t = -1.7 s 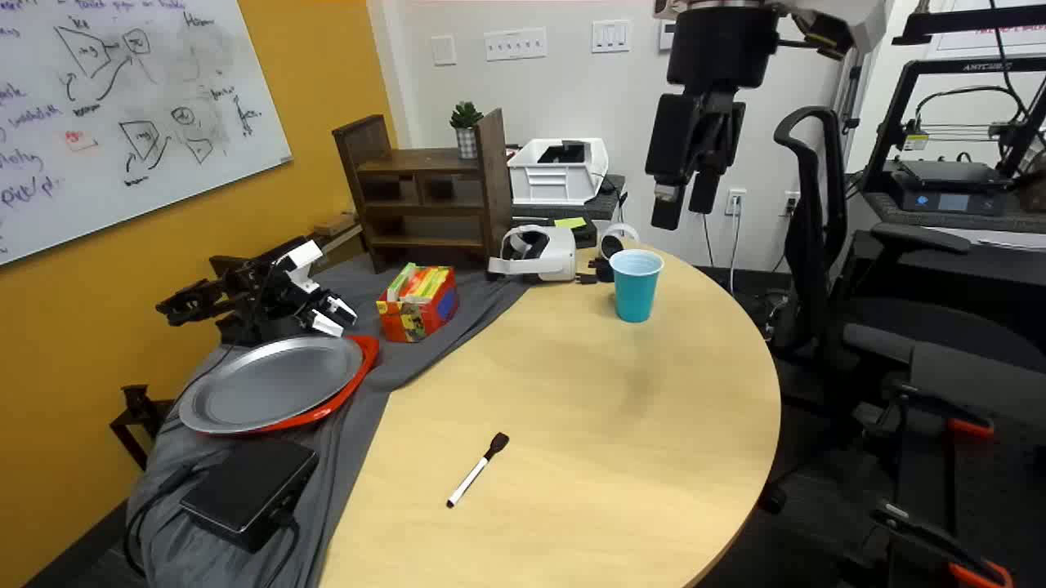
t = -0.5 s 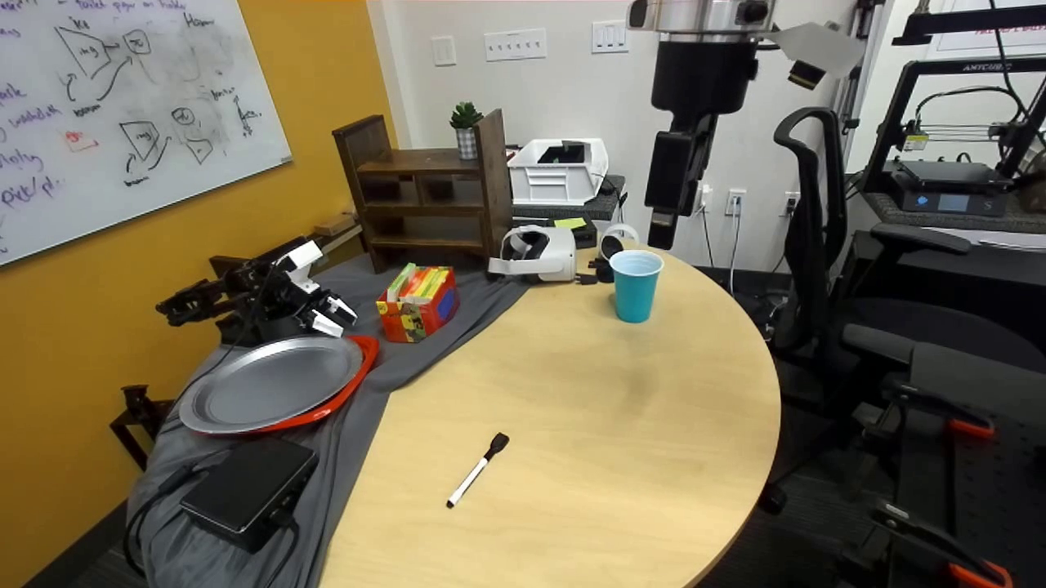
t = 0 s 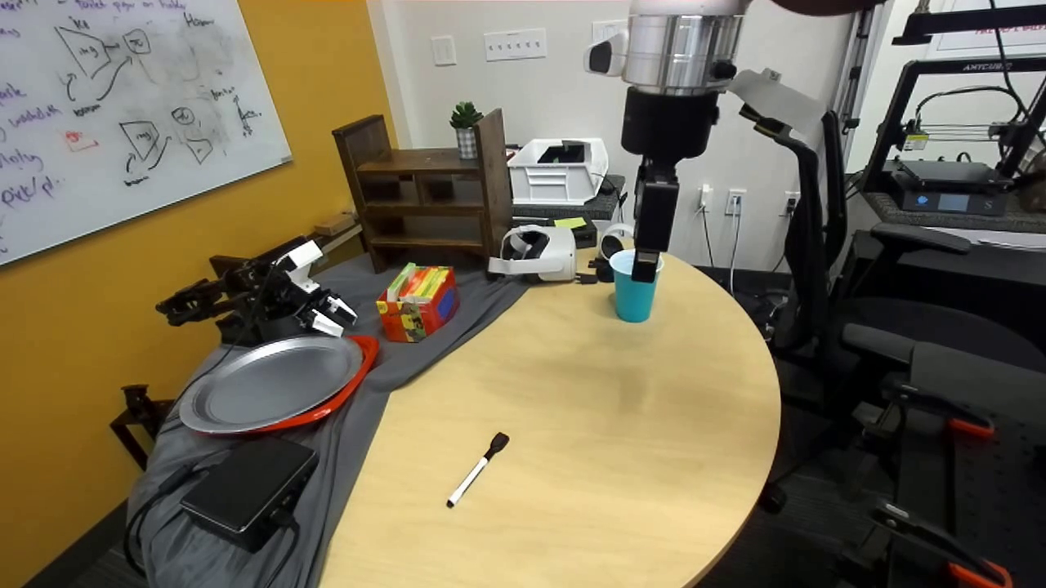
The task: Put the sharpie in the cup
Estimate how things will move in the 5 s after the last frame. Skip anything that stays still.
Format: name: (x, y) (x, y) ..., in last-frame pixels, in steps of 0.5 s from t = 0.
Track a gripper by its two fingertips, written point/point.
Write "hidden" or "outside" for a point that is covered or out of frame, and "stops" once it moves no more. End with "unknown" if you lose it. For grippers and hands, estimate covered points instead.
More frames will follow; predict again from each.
gripper: (639, 240)/(640, 278) (600, 261)/(624, 300) (564, 299)/(610, 336) (544, 346)/(605, 379) (543, 355)/(605, 387) (526, 354)/(586, 390) (514, 379)/(575, 413) (485, 404)/(549, 431) (477, 415)/(538, 439) (471, 429)/(529, 459) (473, 438)/(528, 471)

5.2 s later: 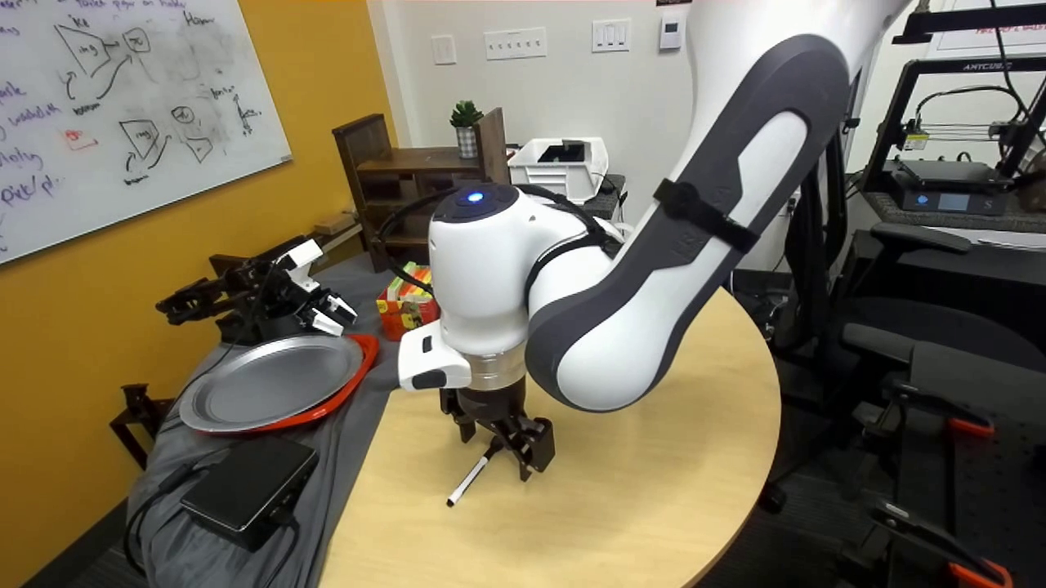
black and white marker: (477, 469) (477, 469) (477, 469) (477, 469) (477, 469) (472, 468) (462, 460) (451, 439) (457, 410) (477, 366) (515, 294)
gripper: (469, 439)/(524, 473) (460, 441)/(512, 475) (454, 444)/(499, 476) (455, 450)/(493, 477) (458, 456)/(489, 477) (468, 464)/(474, 469) (463, 461)/(469, 465) (445, 436)/(450, 441) (454, 408)/(460, 413) (478, 362)/(484, 367) (511, 294)/(518, 297)

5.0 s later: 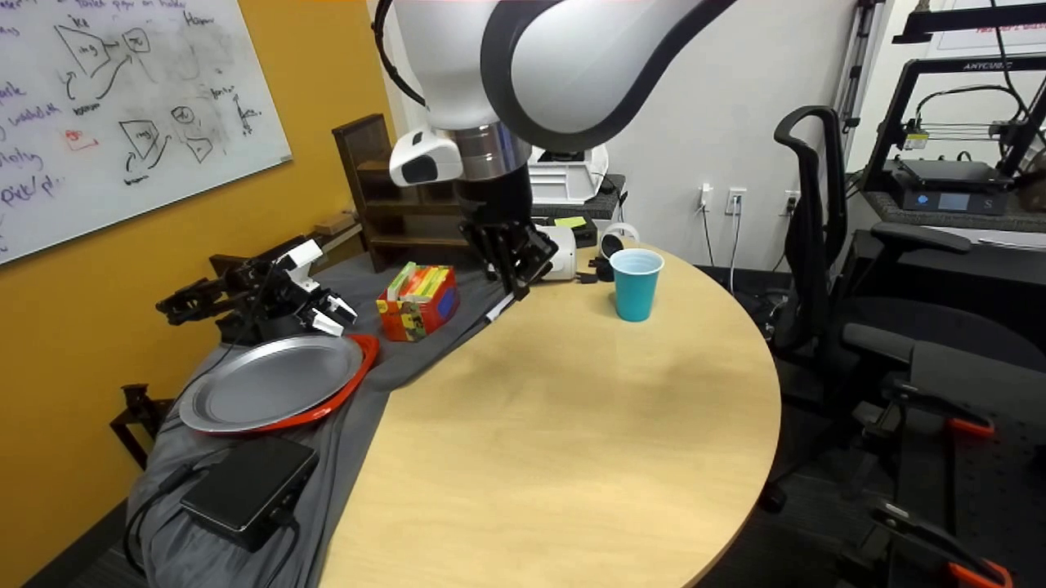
black and white marker: (515, 294) (544, 239) (564, 216) (584, 196) (604, 179) (622, 171) (634, 170) (643, 174) (656, 180) (669, 187) (671, 197)
gripper: (511, 294)/(518, 297) (541, 236)/(548, 238) (556, 205)/(563, 207) (577, 188)/(584, 189) (600, 177)/(607, 178) (619, 169)/(626, 169) (631, 169)/(638, 170) (641, 171)/(647, 171) (653, 175)/(659, 176) (666, 186)/(672, 186) (668, 198)/(673, 199)

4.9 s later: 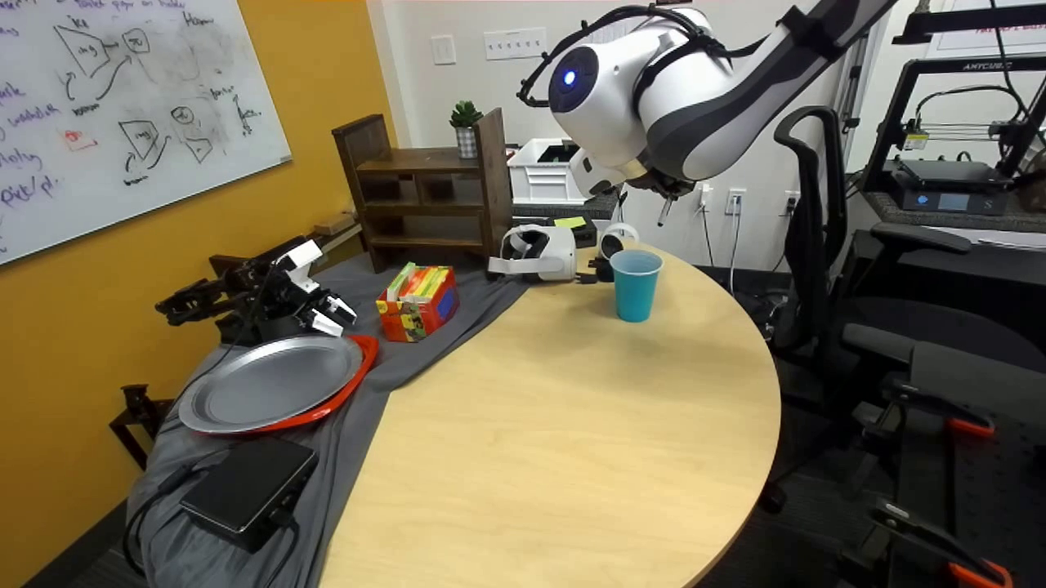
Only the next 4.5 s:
black and white marker: (672, 196) (666, 207) (659, 219) (652, 232) (645, 251) (639, 278) stops
gripper: (668, 196)/(674, 197) (661, 208)/(667, 209) (653, 221)/(659, 223) (648, 231)/(653, 232) (643, 242)/(649, 243) (627, 241)/(654, 247) (609, 231)/(653, 242) (596, 213)/(640, 226) (578, 193)/(622, 210) (565, 186)/(609, 206)

